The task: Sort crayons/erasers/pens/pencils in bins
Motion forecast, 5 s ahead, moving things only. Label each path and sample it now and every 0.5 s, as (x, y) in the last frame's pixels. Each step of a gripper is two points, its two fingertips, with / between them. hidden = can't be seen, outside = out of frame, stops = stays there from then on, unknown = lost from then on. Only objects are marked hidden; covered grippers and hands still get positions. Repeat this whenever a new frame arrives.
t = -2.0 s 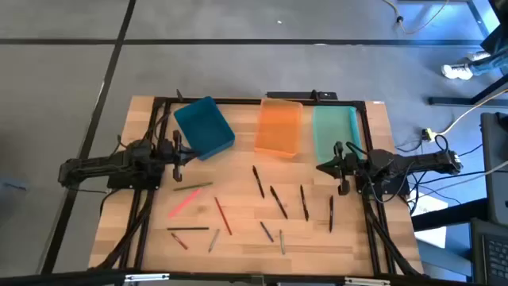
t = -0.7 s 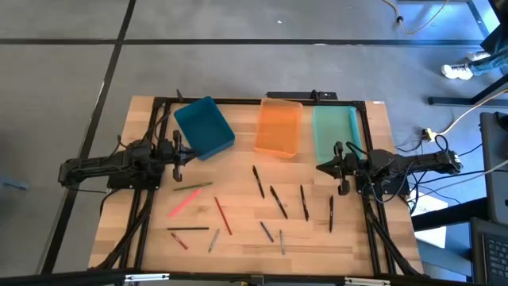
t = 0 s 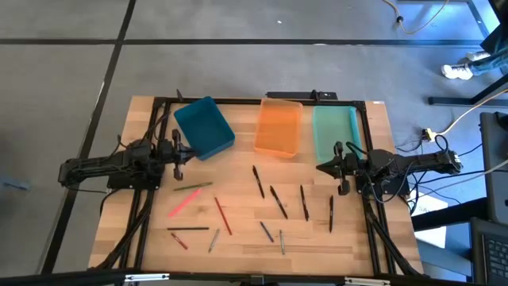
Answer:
robot's left gripper: (201, 151)/(201, 151) (193, 138)/(193, 138) (188, 124)/(188, 124) (185, 119)/(185, 119) (182, 114)/(186, 118) (176, 110)/(180, 113) (170, 105)/(173, 107) (190, 126)/(191, 126) (195, 133)/(195, 137) (199, 137)/(200, 139) (203, 141)/(203, 143)
robot's right gripper: (316, 168)/(316, 167) (317, 156)/(317, 155) (324, 142)/(324, 142) (317, 142)/(317, 142) (316, 136)/(317, 133) (315, 122)/(320, 118) (323, 130)/(325, 129) (296, 145)/(295, 140) (297, 156)/(294, 147) (290, 152)/(288, 144) (296, 154)/(298, 151)

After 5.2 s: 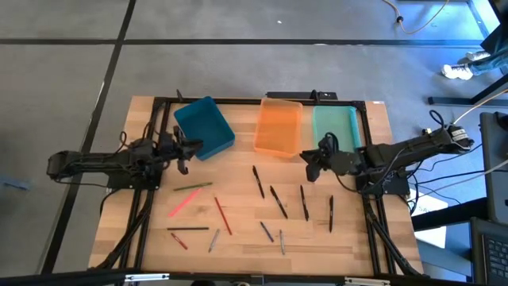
black pen: (331, 214) (331, 214) (331, 214) (331, 214) (331, 214) (321, 206) (308, 196) (292, 185) (267, 174) (264, 179) (260, 178)
robot's left gripper: (204, 141)/(205, 145) (201, 133)/(202, 136) (198, 127)/(199, 130) (204, 139)/(205, 143) (205, 142)/(206, 146) (206, 148)/(207, 152) (205, 149)/(206, 154) (205, 155)/(205, 159) stops
robot's right gripper: (300, 155)/(302, 153) (305, 166)/(307, 164) (317, 174)/(320, 172) (326, 195)/(331, 193) (327, 208)/(335, 205) (331, 210)/(334, 208) (315, 200)/(316, 199) (281, 167)/(281, 167) (269, 167)/(271, 165) (263, 178)/(267, 173) (267, 178)/(268, 177)

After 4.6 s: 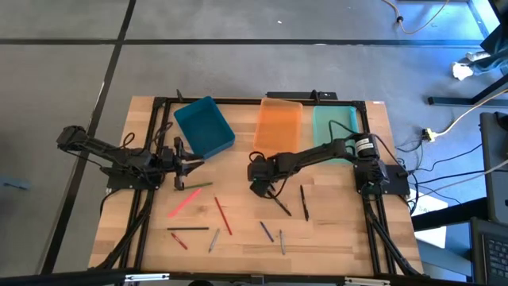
black pen: (264, 180) (259, 178) (256, 178) (258, 182) (259, 183) (259, 182) (262, 178) (255, 172) (254, 173) (254, 171) (252, 166)
robot's right gripper: (263, 179)/(267, 174) (267, 177)/(268, 176) (240, 161)/(240, 160) (247, 181)/(250, 175) (251, 181)/(253, 177) (254, 181)/(256, 177) (259, 179)/(260, 178) (246, 166)/(246, 165) (253, 174)/(255, 170) (256, 177)/(258, 172) (257, 173)/(258, 172)

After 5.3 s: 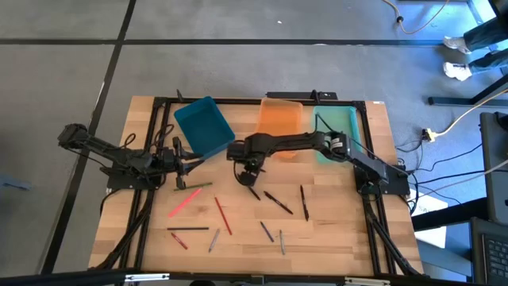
black pen: (251, 163) (220, 138) (209, 118) (213, 124) (207, 129) (204, 132) stops
robot's right gripper: (252, 169)/(253, 167) (221, 142)/(222, 140) (208, 121)/(210, 120) (213, 127)/(215, 125) (208, 132)/(212, 126) (225, 171)/(229, 162) (250, 184)/(253, 176) (250, 185)/(254, 177) (246, 190)/(250, 183) (252, 191)/(254, 188) (245, 181)/(246, 179)

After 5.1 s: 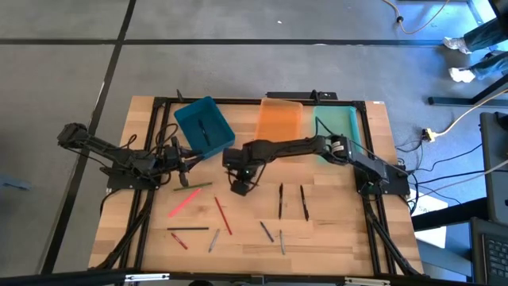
black pen: (242, 178) (228, 161) (214, 144) (202, 141) (195, 144) stops
robot's left gripper: (203, 153)/(204, 157) (203, 151)/(204, 155) (202, 150)/(203, 154) (202, 152)/(204, 156) (203, 157)/(205, 161) (205, 159)/(206, 163) (206, 157)/(207, 161) (212, 162)/(212, 167) (216, 164)/(217, 171) (231, 174)/(231, 181) (235, 171)/(236, 178)
robot's right gripper: (241, 179)/(242, 178) (208, 133)/(209, 131) (206, 128)/(208, 126) (210, 129)/(215, 124) (225, 148)/(229, 138) (239, 161)/(243, 151) (269, 171)/(276, 164) (300, 194)/(309, 188) (307, 202)/(316, 196) (303, 207)/(311, 202) (303, 205)/(306, 203)

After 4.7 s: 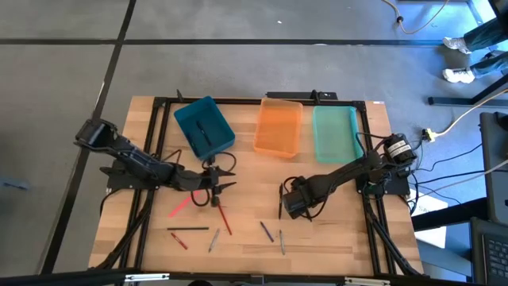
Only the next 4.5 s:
black pen: (306, 204) (305, 204) (278, 186) (239, 159) (213, 137) (209, 131) stops
robot's left gripper: (236, 175)/(237, 182) (234, 169)/(236, 176) (230, 163)/(232, 170) (218, 161)/(221, 168) (203, 152)/(207, 158) (200, 152)/(203, 159) (199, 152)/(203, 159) (204, 159)/(208, 166) (210, 162)/(213, 170) (214, 163)/(216, 171)
robot's right gripper: (304, 207)/(311, 202) (304, 204)/(305, 203) (280, 185)/(280, 184) (234, 156)/(234, 155) (204, 130)/(205, 129) (209, 128)/(212, 126) (206, 126)/(211, 120) (229, 172)/(231, 163) (257, 178)/(260, 170) (243, 218)/(241, 210)

